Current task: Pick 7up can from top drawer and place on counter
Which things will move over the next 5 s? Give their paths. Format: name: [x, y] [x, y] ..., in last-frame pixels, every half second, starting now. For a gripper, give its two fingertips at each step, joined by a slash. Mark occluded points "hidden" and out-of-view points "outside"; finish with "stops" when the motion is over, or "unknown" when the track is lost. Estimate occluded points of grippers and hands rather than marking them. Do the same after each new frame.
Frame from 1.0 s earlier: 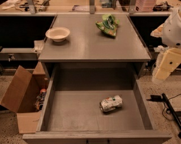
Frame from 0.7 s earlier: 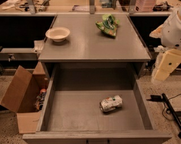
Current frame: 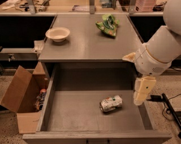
silver 7up can: [111, 104] [111, 104] [111, 104] [111, 104] [111, 104] [111, 104] [110, 103] [111, 99] [114, 91] [120, 77] [122, 65]
robot gripper with cream fingers: [137, 104]/[122, 58] [136, 106]/[122, 60] [134, 109]/[121, 66] [129, 113]/[116, 75] [125, 114]/[112, 79] [121, 115]/[109, 83] [117, 111]/[109, 88] [115, 104]/[111, 90] [118, 96]/[114, 83] [124, 84]/[120, 68] [126, 73]/[123, 57]

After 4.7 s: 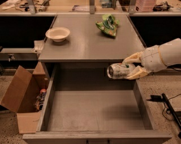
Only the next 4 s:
silver 7up can: [121, 71] [122, 63] [119, 54] [114, 46] [110, 37] [108, 38] [107, 39] [106, 40] [105, 42]
robot gripper with cream fingers: [126, 78]/[122, 62] [126, 70]/[123, 55] [122, 61]/[120, 48] [116, 52]/[116, 41] [111, 43]/[112, 35] [109, 44]/[111, 35] [108, 44]/[109, 36] [107, 45]/[109, 34] [107, 48]/[111, 28]

